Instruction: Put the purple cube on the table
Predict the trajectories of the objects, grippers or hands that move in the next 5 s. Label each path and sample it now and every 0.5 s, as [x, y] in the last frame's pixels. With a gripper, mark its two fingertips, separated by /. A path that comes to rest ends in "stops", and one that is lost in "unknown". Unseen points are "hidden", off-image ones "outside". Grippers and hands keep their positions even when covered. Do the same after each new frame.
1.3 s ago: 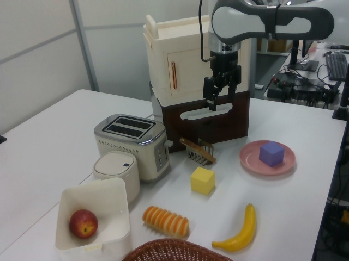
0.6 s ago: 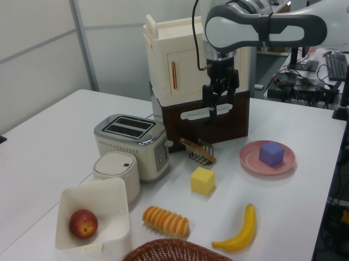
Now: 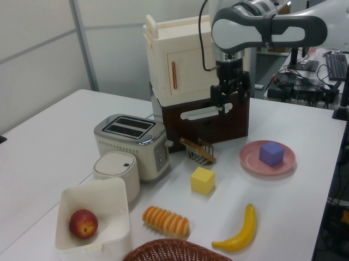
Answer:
purple cube: [272, 154] [272, 154] [272, 154] [272, 154] [272, 154] [272, 154] [272, 153] [272, 152] [257, 150] [242, 159] [235, 174]
gripper: [241, 105]/[223, 116] [270, 102]/[248, 110] [275, 124]/[256, 135] [283, 132]/[266, 145] [282, 137]/[266, 149] [278, 139]/[262, 151] [278, 143]/[263, 155] [275, 146]/[265, 153] [262, 141]/[252, 148] [245, 150]/[234, 158] [234, 169]/[224, 179]

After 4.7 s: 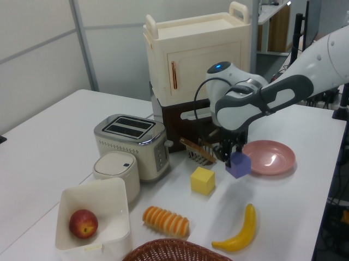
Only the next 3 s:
purple cube: [238, 165] [233, 182] [251, 193] stops
gripper: [239, 157]/[229, 165] [232, 172]/[222, 183] [232, 165]/[217, 182] [229, 126]/[211, 141] [243, 102]/[225, 112] [239, 105]/[222, 116] [235, 108]/[218, 119]

